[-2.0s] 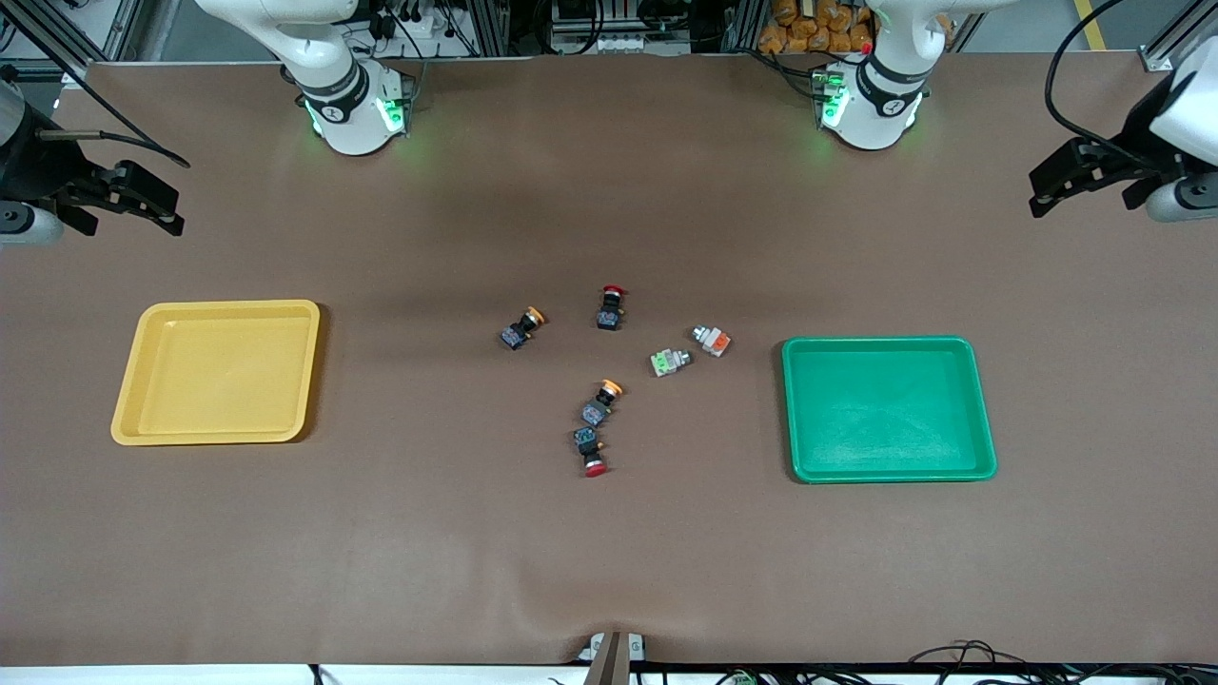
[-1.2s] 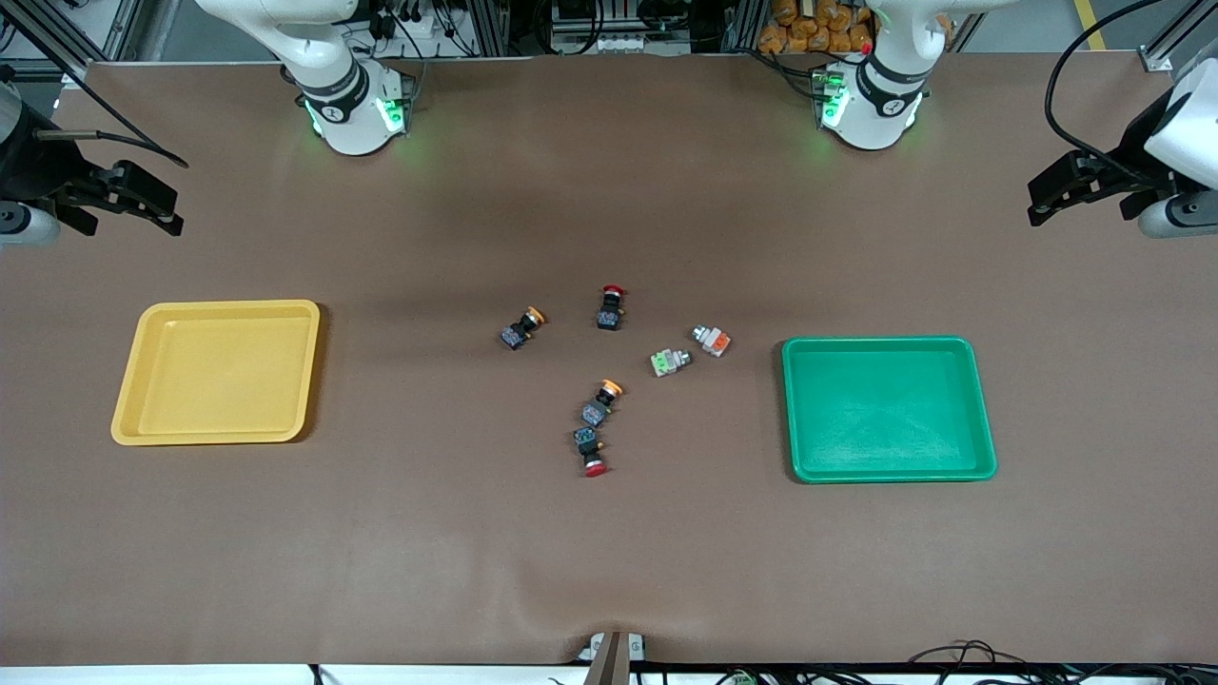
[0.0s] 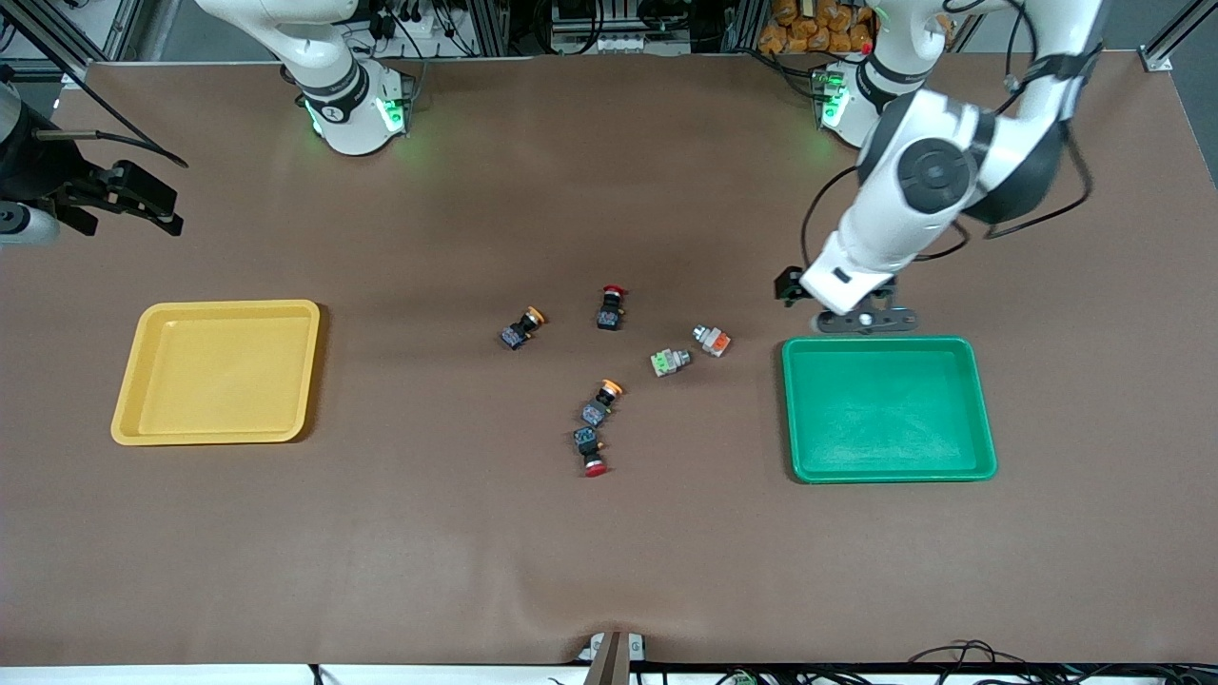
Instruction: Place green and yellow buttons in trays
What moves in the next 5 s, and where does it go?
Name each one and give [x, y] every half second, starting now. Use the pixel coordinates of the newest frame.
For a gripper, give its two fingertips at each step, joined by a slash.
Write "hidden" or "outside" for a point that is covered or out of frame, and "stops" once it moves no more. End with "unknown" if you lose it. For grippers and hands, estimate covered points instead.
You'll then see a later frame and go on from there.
white button with orange end: [712, 341] hidden hidden hidden [719, 342] [719, 342] hidden hidden hidden [946, 382] [949, 393]
robot's left gripper: [788, 304]/[845, 303] [747, 300]/[800, 305] [703, 304]/[752, 316] [687, 313]/[733, 328] [687, 326]/[732, 343] [690, 330]/[727, 344] [710, 344]/[743, 354] [786, 356]/[826, 362] [876, 379]/[917, 376] [931, 385]/[969, 378] [931, 396]/[968, 388]
robot's right gripper: [101, 229]/[180, 229] [100, 229]/[179, 229] [100, 229]/[179, 229] [100, 231]/[179, 231] [112, 259]/[188, 259] [138, 309]/[206, 312] [173, 295]/[231, 318] [253, 285]/[301, 316] [388, 267]/[431, 302] [453, 278]/[491, 313] [476, 304]/[514, 336]

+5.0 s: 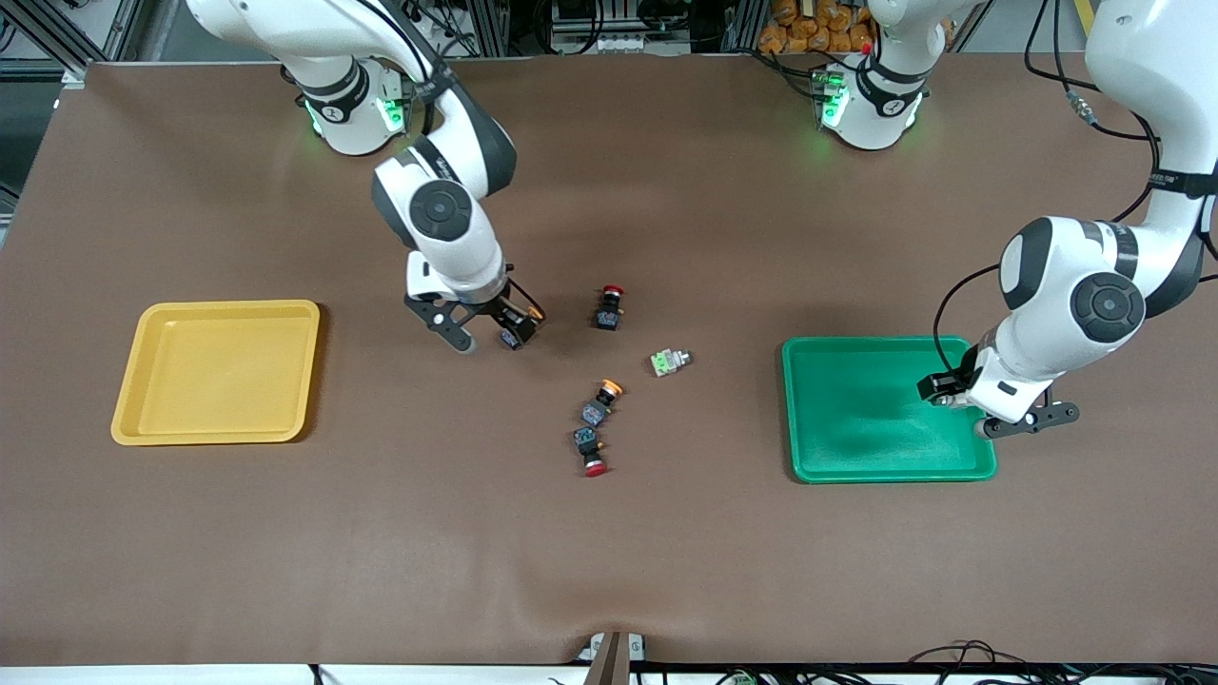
white button with orange end: [950, 394] [940, 412] [928, 415] stops
black button with yellow cap: [523, 327] [523, 327] [523, 327] [523, 327] hidden [327, 340] [202, 347] stops
robot's left gripper: [931, 398]/[968, 389] [917, 416]/[951, 408] [900, 416]/[945, 408] [858, 412]/[908, 409] [752, 376]/[803, 379] [661, 347]/[710, 339] [643, 354]/[688, 338] [646, 362]/[691, 348] [645, 365]/[689, 351] [655, 373]/[685, 363] [714, 385]/[750, 374]
robot's right gripper: [479, 304]/[517, 335] [498, 310]/[537, 336] [504, 318]/[542, 341] [514, 326]/[532, 337] [455, 314]/[476, 325] [309, 331]/[335, 334] [183, 346]/[208, 343] [178, 360]/[199, 355] [196, 352]/[221, 346] [193, 338]/[232, 332] [289, 320]/[339, 330]

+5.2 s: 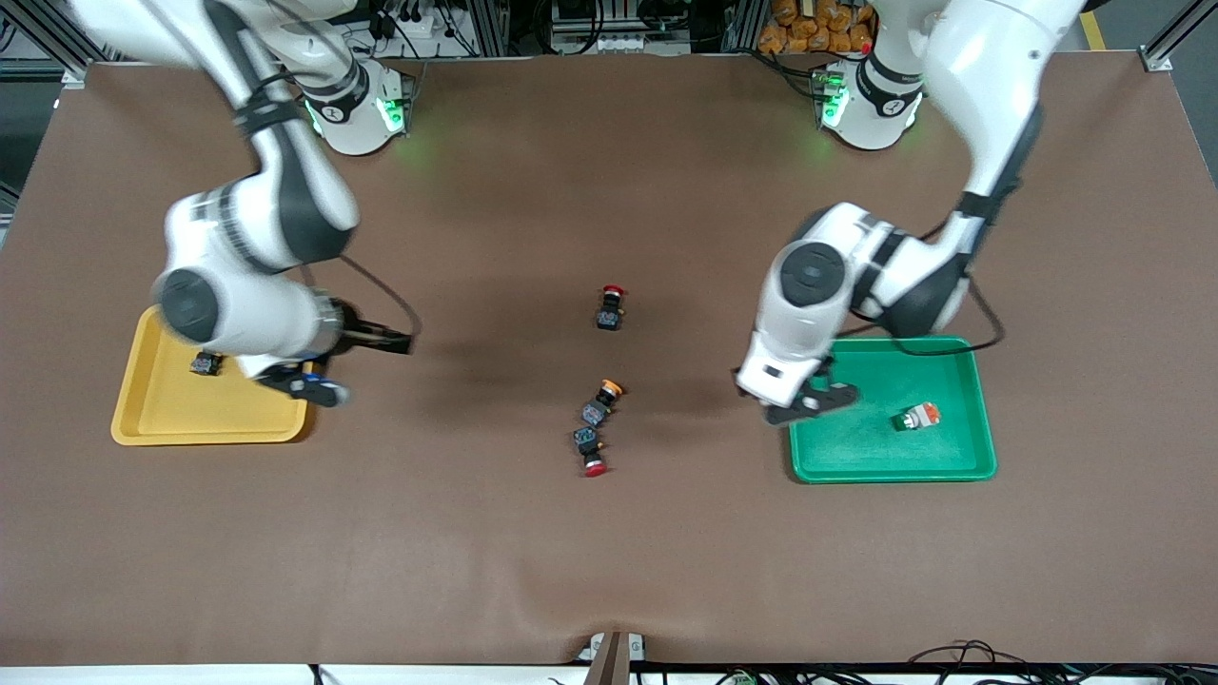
black button with yellow cap: [601, 401] [601, 401] [601, 401] [601, 401] [600, 402] [580, 400] [484, 390] [388, 379] [330, 368] [272, 357] [256, 353]
robot's left gripper: [758, 396]/[796, 385] [814, 410]/[848, 397] [821, 420]/[853, 406] [822, 421]/[854, 406] [823, 421]/[854, 407] [829, 420]/[861, 406] [842, 428]/[888, 405] [878, 451]/[931, 424] [933, 417]/[1001, 395] [998, 354]/[1080, 339] [1036, 276]/[1124, 266]
robot's right gripper: [357, 327]/[408, 342] [496, 355]/[541, 381] [582, 383]/[620, 411] [583, 384]/[623, 409] [589, 392]/[614, 407] [585, 390]/[600, 400] [481, 374]/[499, 383] [354, 360]/[374, 366] [285, 344]/[303, 346] [251, 344]/[266, 343] [249, 334]/[282, 329]

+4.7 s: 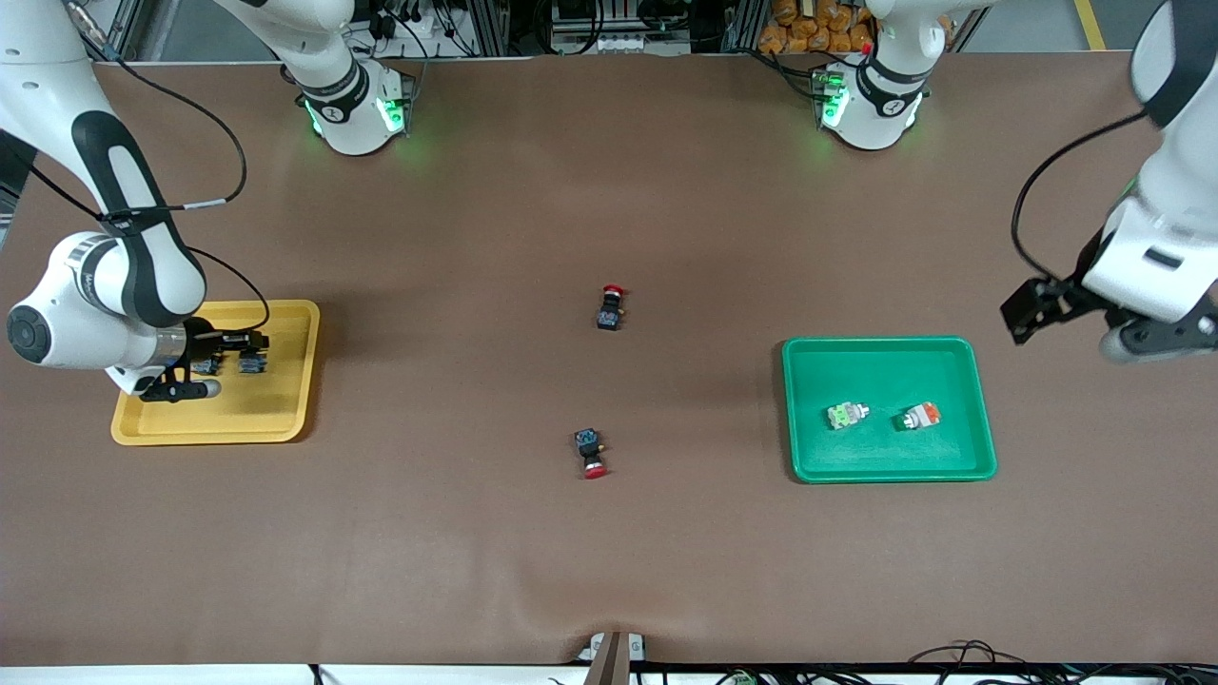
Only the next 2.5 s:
robot's left gripper: [1018, 340]/[1104, 328] [1047, 262]/[1135, 253] [1061, 235]/[1145, 229] [1031, 216]/[1115, 214] stops
robot's right gripper: [248, 343]/[264, 341] [232, 329]/[273, 321] [153, 354]/[207, 337] [97, 372]/[165, 350] [129, 294]/[202, 300] [160, 225]/[232, 238]

